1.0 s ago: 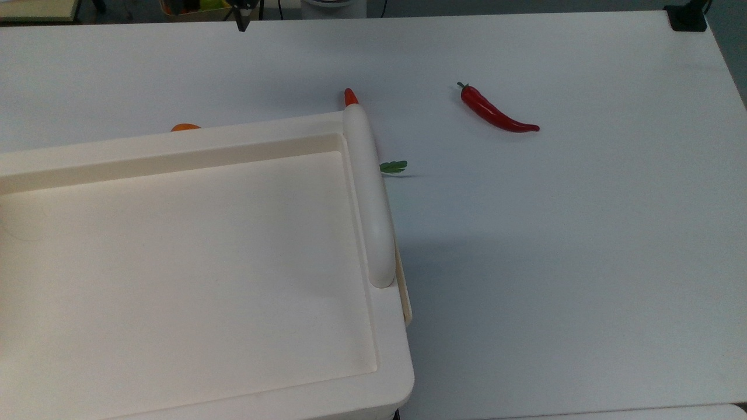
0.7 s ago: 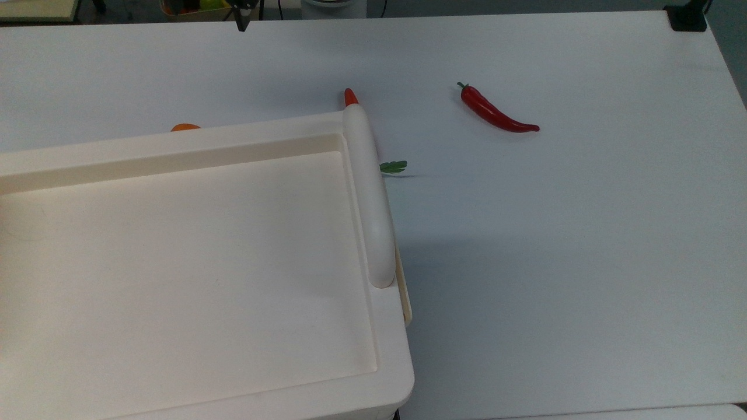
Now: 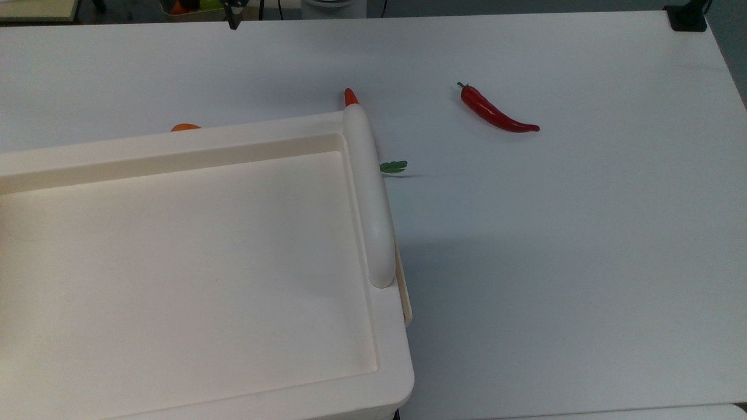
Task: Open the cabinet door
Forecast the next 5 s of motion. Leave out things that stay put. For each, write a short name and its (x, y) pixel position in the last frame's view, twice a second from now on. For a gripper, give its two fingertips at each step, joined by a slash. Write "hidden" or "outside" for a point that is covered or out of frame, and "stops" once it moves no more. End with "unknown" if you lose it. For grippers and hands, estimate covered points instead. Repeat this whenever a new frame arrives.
black robot gripper: (170, 9)/(233, 28) (169, 10)/(233, 28) (169, 10)/(233, 28) (169, 10)/(233, 28) (169, 12)/(234, 29) (164, 19)/(229, 31) (173, 49)/(241, 54) (231, 110)/(307, 107) (265, 143)/(339, 136) (269, 158)/(332, 153) (290, 166)/(321, 164)

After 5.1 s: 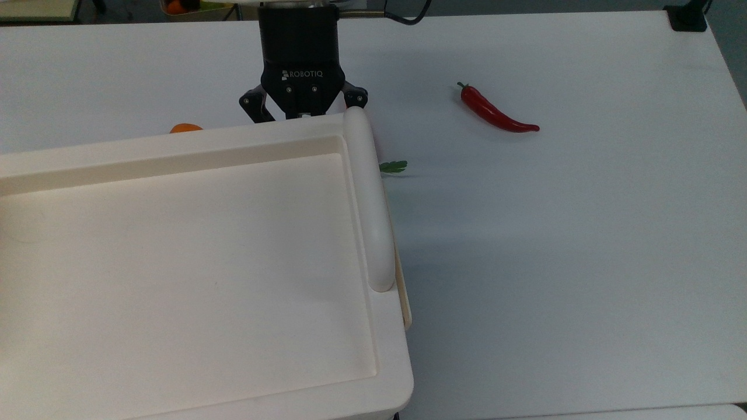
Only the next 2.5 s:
cream cabinet door: hidden hidden (192, 154) (156, 119) (115, 102) (91, 98)
black robot gripper: (296, 168)/(319, 167) (293, 159)/(314, 157) (271, 99)/(296, 97) (201, 37)/(257, 47) outside outside

